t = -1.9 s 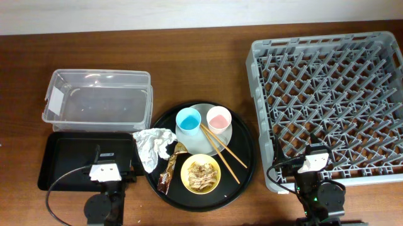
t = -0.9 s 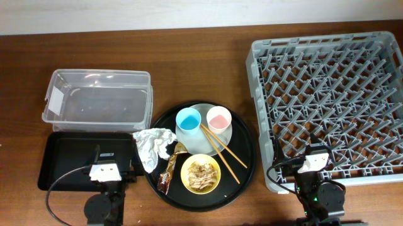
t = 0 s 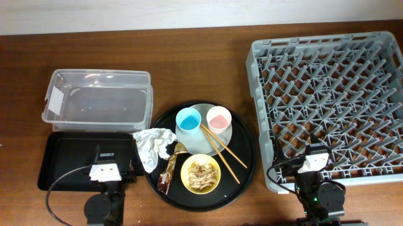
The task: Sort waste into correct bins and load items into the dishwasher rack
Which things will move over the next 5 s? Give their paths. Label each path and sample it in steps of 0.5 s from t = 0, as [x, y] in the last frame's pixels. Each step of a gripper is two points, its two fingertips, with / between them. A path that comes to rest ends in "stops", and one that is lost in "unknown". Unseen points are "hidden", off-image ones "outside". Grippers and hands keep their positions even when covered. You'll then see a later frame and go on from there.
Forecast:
crumpled white napkin: [153, 147] [153, 147] [153, 147] [153, 147] [153, 147] [153, 147] [153, 147] [155, 148] [156, 145] [157, 126] hidden
robot's left gripper: [100, 146]/[134, 143] [101, 145]/[135, 143] [113, 143]/[148, 150] [133, 119]/[165, 123] [142, 144]/[159, 144] [142, 157]/[156, 156] [147, 145]/[165, 144] [150, 145]/[167, 144] [157, 149]/[163, 149] [159, 130]/[159, 130] [117, 89]/[117, 89]

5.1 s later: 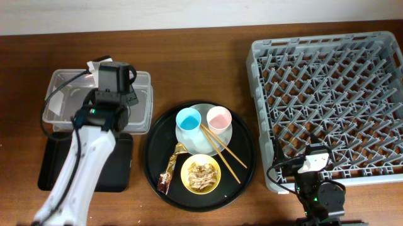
gold and brown wrapper: [170, 168] [170, 168] [170, 168] [170, 168] [171, 163] [173, 141] [134, 100] [121, 95] [119, 100] [116, 104] [116, 104]
robot's left gripper: [114, 89]/[114, 89] [114, 104]/[138, 96] [151, 156]/[170, 155] [163, 163]/[175, 163] [165, 166]/[172, 167] [172, 159]/[172, 159] [129, 95]/[129, 95] [116, 99]/[135, 92] [189, 149]/[206, 154] [218, 193]/[229, 201] [214, 196]/[224, 204]

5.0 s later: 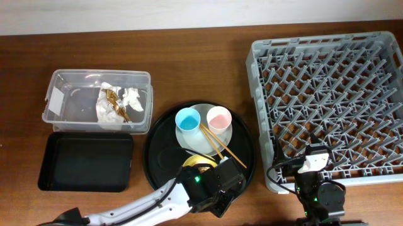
yellow bowl: [201, 174] [201, 174] [201, 174] [200, 174] [170, 156] [141, 138] [87, 149] [79, 154] [76, 144] [81, 148] [93, 152]
food scraps: [201, 176] hidden hidden hidden hidden hidden [86, 154] [79, 163] [80, 169] [83, 169] [86, 168]
robot's left gripper: [214, 196]/[224, 204] [215, 179]/[226, 187] [213, 178]/[224, 185] [216, 180]/[221, 184] [214, 180]/[214, 180] [178, 150]/[178, 150] [102, 135]/[102, 135] [77, 147]/[77, 147] [69, 142]/[69, 142] [65, 146]/[65, 146] [67, 147]/[66, 147]

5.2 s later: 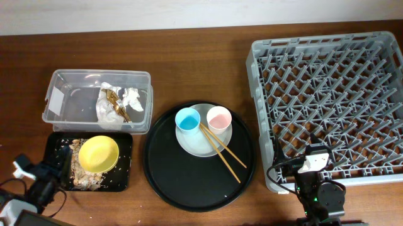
yellow bowl: [99, 154] [99, 154] [99, 154] [99, 154] [98, 154] [87, 149] [77, 145] [69, 138] [70, 133] [66, 137] [86, 142]
robot's left gripper: [72, 149]/[70, 147] [93, 138]/[98, 133] [112, 147]/[119, 144] [110, 148]/[117, 145] [116, 154]/[122, 151] [116, 157]/[116, 157] [104, 144]/[104, 144] [84, 128]/[84, 128] [68, 123]/[68, 123] [50, 139]/[50, 139] [68, 135]/[68, 135]

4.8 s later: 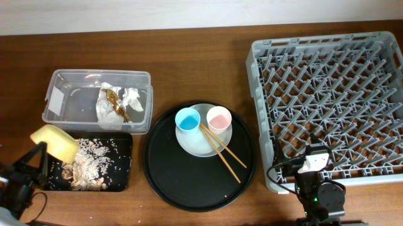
yellow bowl: [55, 143] [133, 141] [165, 158] [186, 170] stops
blue cup: [188, 121] [188, 121] [188, 121] [188, 121] [188, 121] [189, 121] [188, 121] [187, 122] [185, 116] [189, 112] [201, 117]
robot's left gripper: [44, 143]/[44, 143] [135, 136]/[135, 136] [180, 154]/[180, 154] [187, 159]/[198, 161] [171, 117]/[183, 117] [179, 119]/[180, 119] [153, 104]/[168, 102] [171, 122]/[182, 121] [177, 120]/[178, 120] [179, 103]/[179, 103] [209, 114]/[209, 114]
robot's right gripper: [277, 139]/[310, 134] [277, 139]/[310, 134] [277, 139]/[310, 134] [277, 139]/[310, 134] [277, 139]/[309, 134] [275, 140]/[307, 135] [291, 137]/[328, 130] [285, 160]/[307, 155] [278, 158]/[304, 151] [238, 145]/[239, 123] [240, 139]/[235, 116]

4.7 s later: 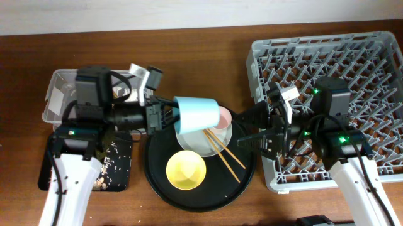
blue cup: [196, 115] [204, 119] [212, 122] [217, 125] [218, 140] [222, 176] [224, 185] stops
pink cup: [219, 119] hidden hidden hidden hidden [220, 118] [220, 117] [217, 117] [208, 107] [205, 100] [209, 104]
wooden chopstick: [219, 153] [219, 153] [219, 153] [219, 153] [220, 150] [220, 141] [218, 134] stops
robot's left gripper: [190, 109]/[190, 109] [211, 114]/[211, 114] [214, 120]/[214, 120] [214, 120]/[214, 120] [214, 119]/[214, 120] [176, 94]/[179, 94] [168, 110]/[176, 109] [207, 116]/[216, 116] [208, 113]/[208, 113] [187, 84]/[187, 84] [209, 101]/[209, 101]
robot's right gripper: [240, 142]/[235, 119] [238, 141]/[232, 114] [229, 149]/[221, 115] [227, 143]/[220, 110] [223, 141]/[218, 114] [218, 120]/[224, 106] [238, 126]/[256, 121] [250, 128]/[272, 123] [250, 127]/[273, 122] [223, 106]/[242, 87] [218, 119]/[227, 94]

